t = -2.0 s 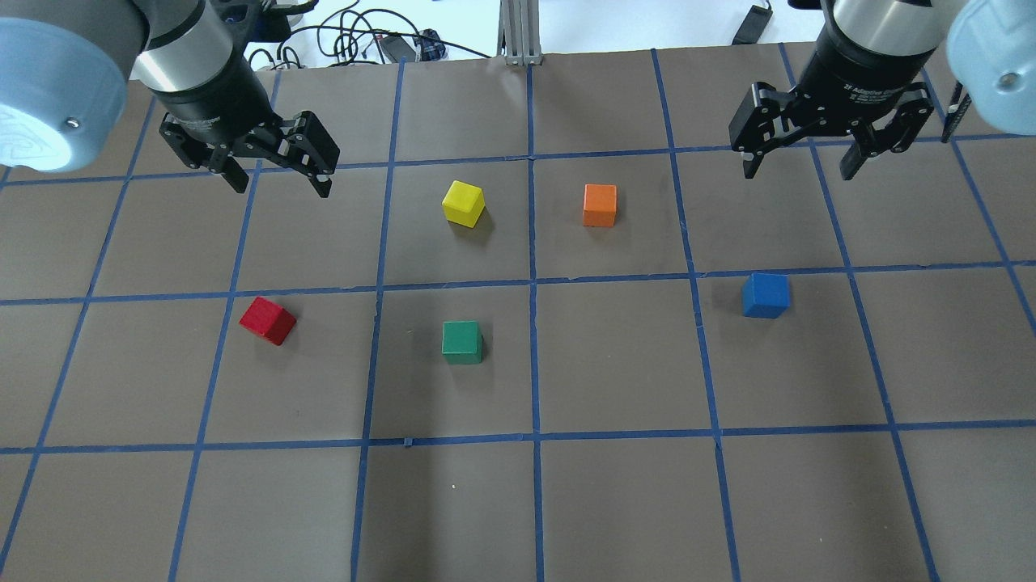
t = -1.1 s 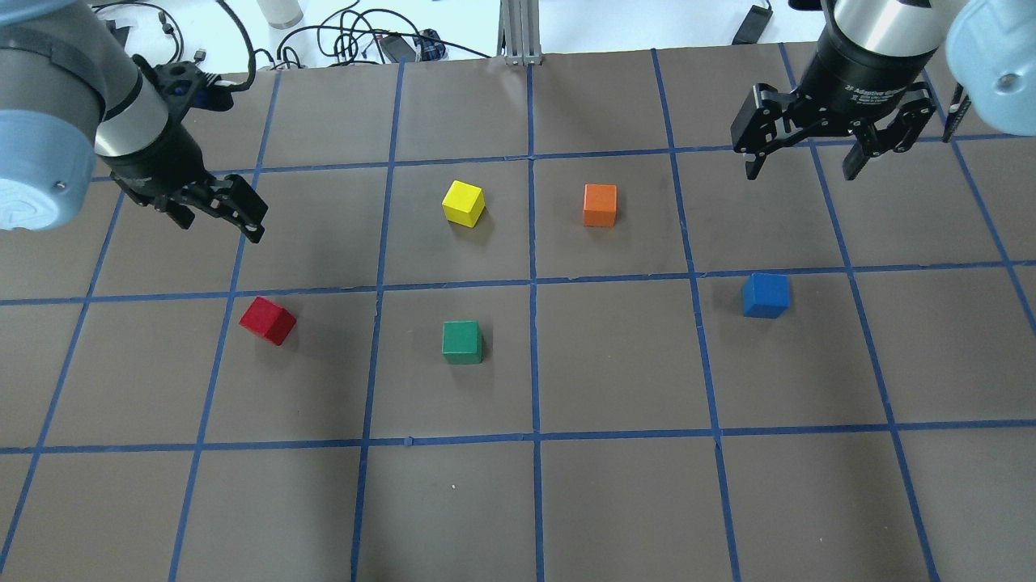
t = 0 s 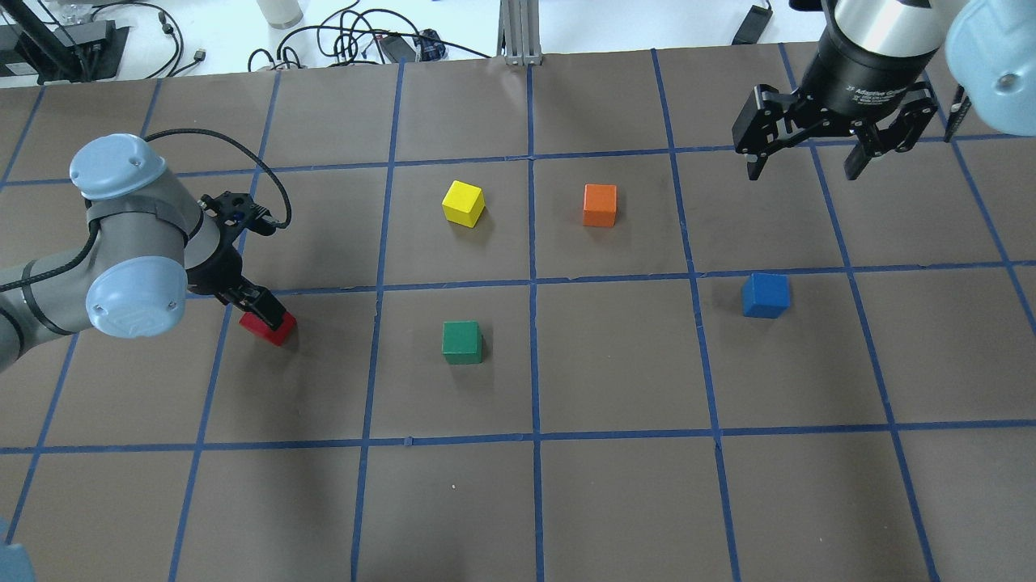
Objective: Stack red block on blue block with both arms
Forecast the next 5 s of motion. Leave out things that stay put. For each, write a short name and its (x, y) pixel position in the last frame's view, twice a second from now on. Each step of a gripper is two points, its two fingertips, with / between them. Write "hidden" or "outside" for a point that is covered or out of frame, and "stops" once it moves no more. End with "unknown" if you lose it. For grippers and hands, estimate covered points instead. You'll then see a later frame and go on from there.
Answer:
red block: (267, 320) (267, 320) (264, 320) (297, 286) (362, 255) (502, 275) (574, 310) (599, 328) (608, 333) stops
robot's left gripper: (232, 301)/(277, 323) (241, 310)/(284, 332) (251, 313)/(281, 328) (254, 293)/(282, 304) (345, 248)/(379, 253) (493, 277)/(530, 277) (562, 318)/(598, 318) (585, 330)/(621, 330) (589, 327)/(631, 328) (552, 293)/(613, 291) (441, 228)/(505, 224)
robot's right gripper: (756, 172)/(846, 172) (755, 172)/(845, 172) (756, 170)/(846, 169) (757, 171)/(847, 170) (757, 171)/(846, 171) (758, 171)/(847, 170) (760, 172)/(849, 169) (761, 173)/(850, 170) (761, 174)/(850, 172) (755, 179)/(844, 178) (702, 220)/(787, 225)

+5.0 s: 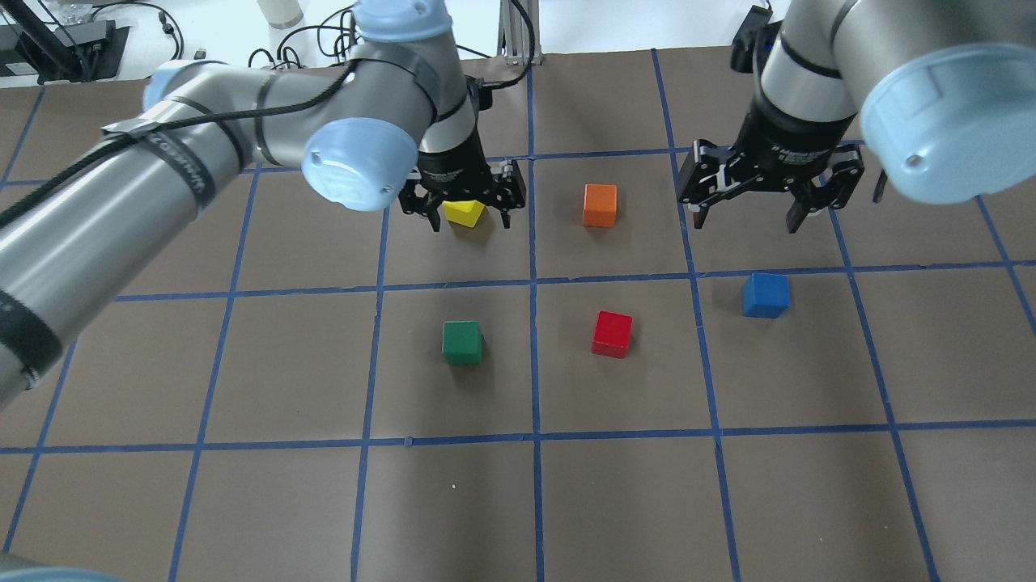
red block: (612, 335) (612, 335) (612, 335) (612, 335) (612, 335) (620, 332) (684, 312) (747, 291) (783, 279) stops
robot's left gripper: (441, 228)/(505, 224) (339, 200)/(408, 199) (295, 210)/(367, 211) (277, 217)/(351, 219) stops
robot's right gripper: (702, 220)/(787, 225) (624, 292)/(694, 301) (613, 311)/(676, 322) (598, 312)/(659, 324) (583, 315)/(642, 325) (593, 325)/(634, 331) (620, 306)/(655, 311) (707, 275)/(747, 278) (780, 281)/(822, 283) (779, 268)/(819, 269) (766, 266)/(805, 267)

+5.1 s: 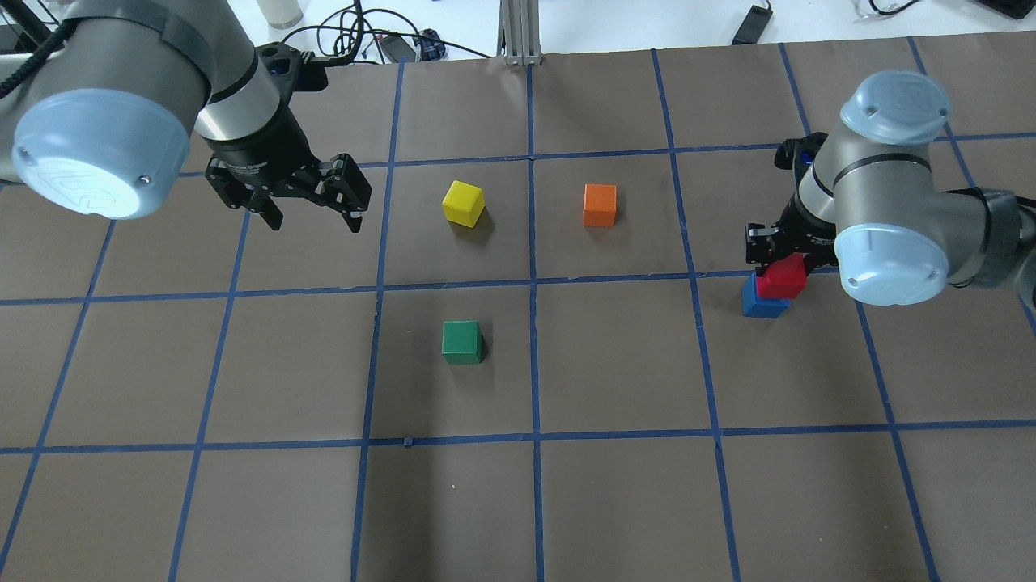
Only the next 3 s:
robot's left gripper: (283, 225)/(355, 226) (283, 224)/(355, 226) (283, 225)/(356, 226) (285, 220)/(357, 221) (279, 213)/(354, 215) (262, 196)/(342, 199) (251, 192)/(332, 196)
robot's right gripper: (764, 267)/(802, 269) (761, 270)/(800, 271) (757, 271)/(802, 273) (765, 247)/(833, 248) (788, 183)/(871, 184) (769, 162)/(858, 164) (744, 166)/(830, 171)

